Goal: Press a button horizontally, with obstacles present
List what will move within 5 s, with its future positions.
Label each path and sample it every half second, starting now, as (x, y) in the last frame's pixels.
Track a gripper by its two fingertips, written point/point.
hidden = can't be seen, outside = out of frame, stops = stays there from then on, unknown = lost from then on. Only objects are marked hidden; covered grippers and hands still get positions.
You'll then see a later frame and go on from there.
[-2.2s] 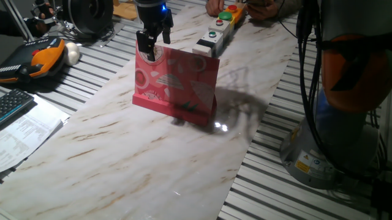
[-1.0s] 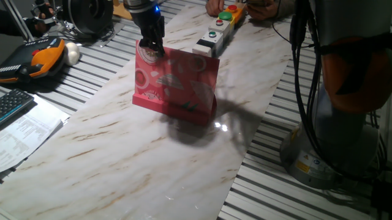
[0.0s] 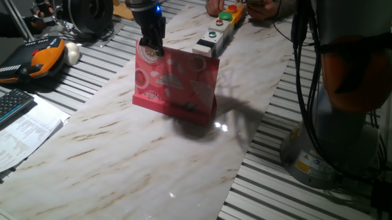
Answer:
gripper: (160, 53)/(160, 53) (160, 53)/(160, 53) (159, 46)/(159, 46) (164, 29)/(164, 29) (171, 31)/(171, 31) (171, 31)/(171, 31) (171, 31)/(171, 31) (170, 32)/(170, 32) (173, 36)/(173, 36) (179, 47)/(179, 47) (186, 53)/(186, 53)

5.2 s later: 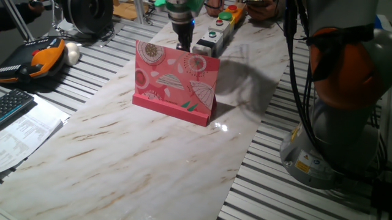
gripper: (187, 55)/(187, 55) (190, 59)/(190, 59) (190, 59)/(190, 59) (191, 59)/(191, 59) (192, 59)/(192, 59) (194, 62)/(194, 62) (197, 60)/(197, 60) (197, 58)/(197, 58) (192, 60)/(192, 60) (188, 55)/(188, 55) (190, 46)/(190, 46)

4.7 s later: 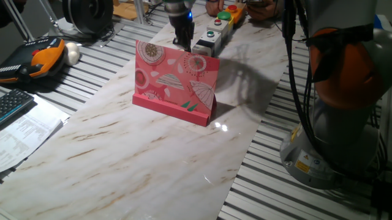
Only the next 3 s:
gripper: (188, 52)/(188, 52) (191, 45)/(191, 45) (189, 46)/(189, 46) (189, 46)/(189, 46) (189, 46)/(189, 46) (189, 41)/(189, 41) (192, 28)/(192, 28)

